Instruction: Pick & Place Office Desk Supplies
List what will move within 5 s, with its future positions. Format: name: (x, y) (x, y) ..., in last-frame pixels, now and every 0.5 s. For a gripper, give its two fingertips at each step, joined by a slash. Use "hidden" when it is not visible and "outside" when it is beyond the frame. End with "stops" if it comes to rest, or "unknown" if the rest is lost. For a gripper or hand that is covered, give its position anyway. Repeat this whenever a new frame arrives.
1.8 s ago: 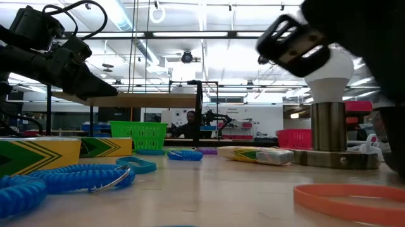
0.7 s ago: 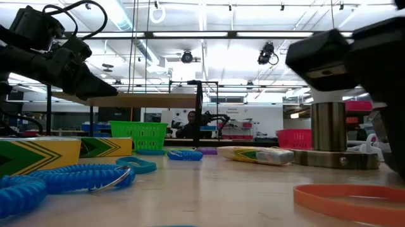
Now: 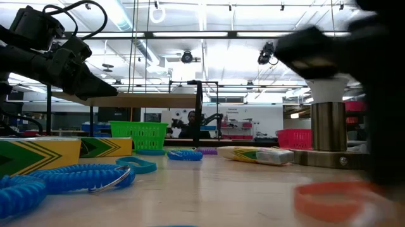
orange silicone wristband: (354, 203) (164, 77) (101, 21) (161, 43) (233, 79) (279, 105) (293, 121) (296, 131) hidden hidden hidden
robot's right gripper: (351, 173)/(350, 173) (151, 22)/(151, 22) outside (159, 41)/(159, 41) (244, 74)/(244, 74) (278, 99)/(278, 99) (295, 123)/(295, 123) (293, 125)/(293, 124) (288, 122)/(291, 117) (245, 86)/(246, 86) (236, 60)/(234, 68)

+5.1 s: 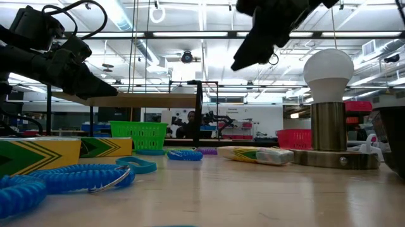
teal silicone wristband: (136, 165) (136, 165) (136, 165) (136, 165) (136, 165) (138, 165) (135, 151) (120, 101) hidden (251, 62) (282, 94)
robot's right gripper: (233, 63)/(231, 72) (216, 101)/(214, 102) (175, 112)/(171, 111) (143, 111)/(144, 116) (130, 144)/(137, 145) (136, 167)/(143, 163) (137, 164)/(137, 163) (118, 63)/(118, 63) outside (249, 58)/(249, 58) (287, 107)/(287, 107)

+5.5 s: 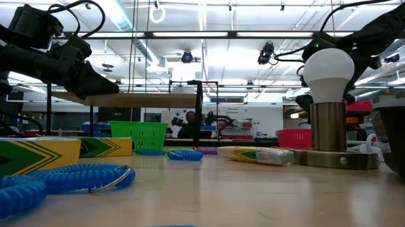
robot's right gripper: (309, 124)/(309, 124) (299, 121)/(307, 119) (263, 89)/(267, 91) (207, 87)/(208, 89) (163, 108)/(163, 107) (151, 132)/(151, 130) (149, 152)/(148, 149) (146, 155)/(146, 155) (136, 144)/(136, 144) (150, 148)/(149, 144) (152, 155)/(150, 151)

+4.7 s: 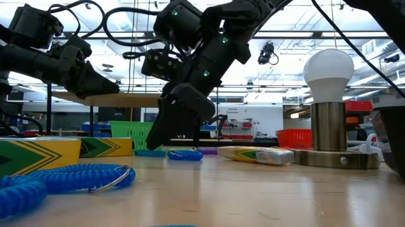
blue silicone wristband: (150, 153) (150, 153) (150, 153) (150, 153) (149, 154) (149, 154) (150, 152) (155, 145) (162, 135) (192, 110) (226, 98)
robot's right gripper: (149, 148)/(148, 142) (153, 157)/(151, 153) (152, 159)/(151, 158) (150, 161)/(150, 161) (149, 152)/(147, 147) (151, 160)/(148, 156) (150, 161)/(150, 161) (144, 138)/(144, 138) (155, 123)/(155, 123) (177, 91)/(177, 91) (225, 94)/(225, 94)

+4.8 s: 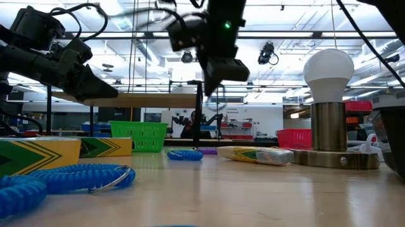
blue silicone wristband: (215, 98) (241, 98) (202, 77) hidden hidden (253, 48) (281, 86) (299, 117) (299, 128) hidden hidden
robot's right gripper: (207, 95)/(207, 95) (234, 94)/(234, 94) (192, 71)/(192, 71) outside outside (249, 43)/(249, 43) (272, 89)/(272, 89) (300, 115)/(300, 115) (292, 129)/(292, 129) (285, 129)/(289, 128) (265, 111)/(270, 110)

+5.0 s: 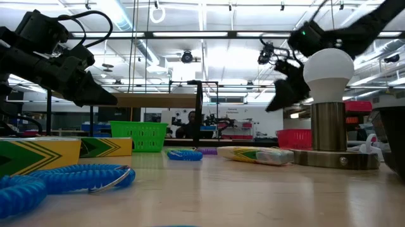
purple coil keychain: (208, 151) (208, 151) (208, 151) (208, 151) (208, 151) (206, 136) hidden hidden (387, 13) hidden hidden
robot's right gripper: (265, 111)/(270, 110) (235, 108)/(235, 107) (210, 127)/(206, 125) (215, 150)/(209, 146) (212, 158)/(207, 155) (210, 145)/(209, 145) (182, 16)/(182, 16) outside outside outside outside

